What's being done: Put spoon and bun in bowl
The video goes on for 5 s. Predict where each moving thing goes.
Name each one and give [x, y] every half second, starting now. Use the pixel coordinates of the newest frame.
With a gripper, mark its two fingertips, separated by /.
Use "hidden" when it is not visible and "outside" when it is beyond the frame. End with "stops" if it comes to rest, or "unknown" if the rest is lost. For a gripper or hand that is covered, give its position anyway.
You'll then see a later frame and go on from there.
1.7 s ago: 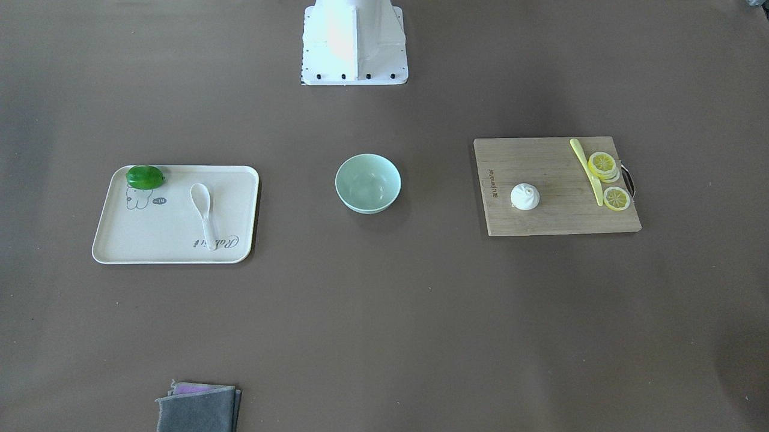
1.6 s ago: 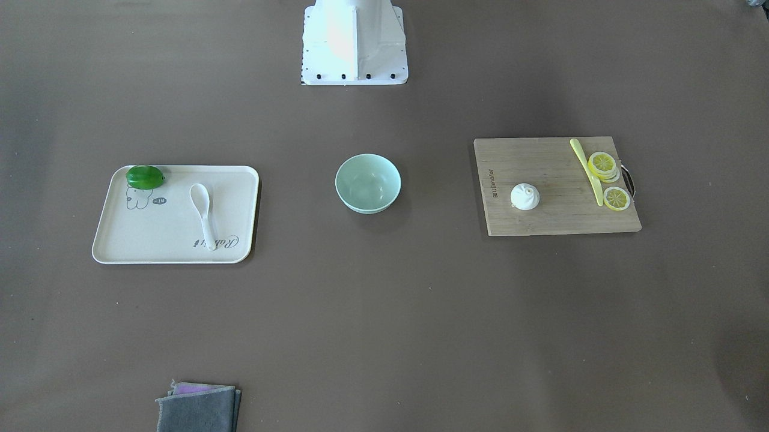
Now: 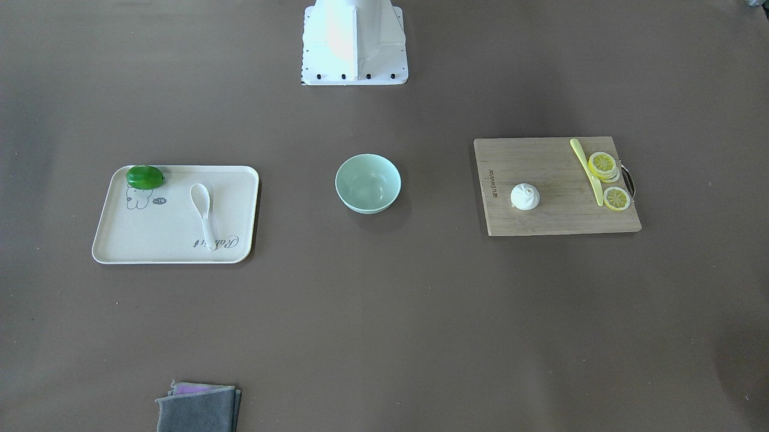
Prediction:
white ceramic spoon: [205, 212] [205, 212] [205, 212] [206, 212] [207, 212] [218, 215] [241, 219] [288, 205] [323, 196] [340, 195] [355, 193]
robot's left gripper: outside outside outside outside outside/[768, 146] outside/[751, 153] [729, 168]/[692, 170] [653, 182]/[616, 184] [592, 190]/[554, 190] [554, 192]/[518, 190] [533, 196]/[506, 194]
robot's right gripper: outside [50, 219]/[5, 230] [190, 220]/[151, 228] [218, 216]/[191, 222] [214, 216]/[207, 218] [218, 217]/[215, 218] [245, 220]/[242, 221] [291, 212]/[288, 212] [335, 191]/[332, 192] [352, 184]/[349, 184] [361, 193]/[357, 194]

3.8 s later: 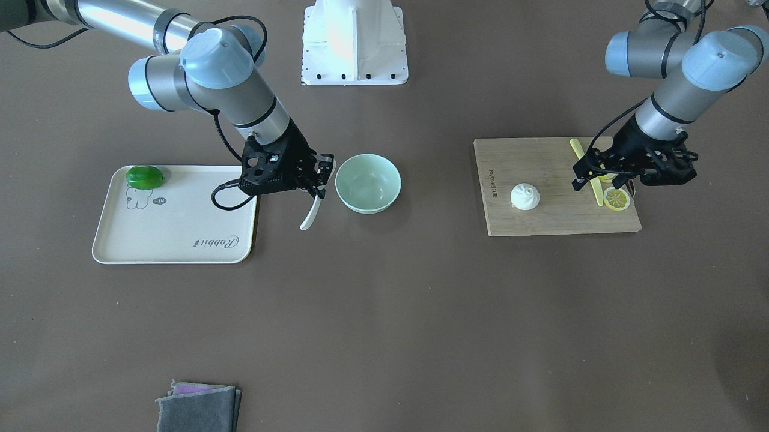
white ceramic spoon: [317, 197] [334, 195] [350, 194] [357, 194] stops
white steamed bun: [524, 197] [523, 197] [523, 197] [484, 191] [432, 182] [399, 180] [386, 186] stops
robot's left gripper: [611, 188]/[574, 189] [566, 192]/[529, 190] [540, 194]/[507, 191] [516, 197]/[505, 196] [453, 188]/[447, 188] [396, 168]/[375, 165] [436, 174]/[397, 169] [603, 193]/[562, 185] [767, 177]/[720, 166] outside/[766, 154] outside/[766, 150]
robot's right gripper: [322, 197]/[319, 198] [347, 185]/[344, 186] [357, 189]/[354, 189] [369, 198]/[340, 201] [292, 210]/[249, 216] [206, 209]/[162, 216] [169, 214]/[124, 221] [64, 228]/[15, 238] outside outside outside

